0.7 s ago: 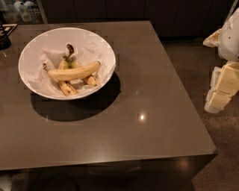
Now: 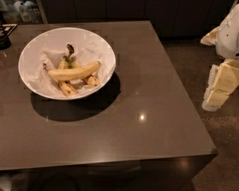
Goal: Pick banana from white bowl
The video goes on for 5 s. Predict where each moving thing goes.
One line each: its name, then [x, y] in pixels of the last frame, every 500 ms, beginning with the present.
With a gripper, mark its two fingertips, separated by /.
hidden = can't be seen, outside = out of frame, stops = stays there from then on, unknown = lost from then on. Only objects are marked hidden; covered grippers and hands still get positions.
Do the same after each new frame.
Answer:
robot gripper: [209, 109]/[201, 42] [197, 103]/[184, 39] [184, 97]/[166, 35] [169, 91]/[149, 32] [143, 82]/[124, 29] [123, 76]/[106, 28] [110, 76]/[95, 30] [100, 78]/[88, 34] [94, 81]/[82, 38] [90, 82]/[79, 41] [87, 81]/[76, 43]

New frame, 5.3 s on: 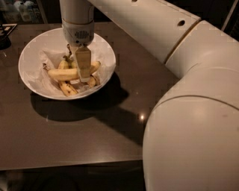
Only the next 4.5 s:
yellow banana: [74, 73] [74, 73] [74, 73] [74, 73] [74, 73] [74, 71] [75, 70] [76, 68] [77, 65] [85, 73]
robot gripper: [85, 81]/[75, 44] [83, 79]/[75, 47] [83, 78]/[74, 49] [82, 81]/[74, 53] [82, 84]/[74, 58] [83, 81]/[77, 61] [84, 78]/[79, 63] [86, 76]/[81, 64] [89, 75]/[84, 61] [96, 86]/[92, 70]

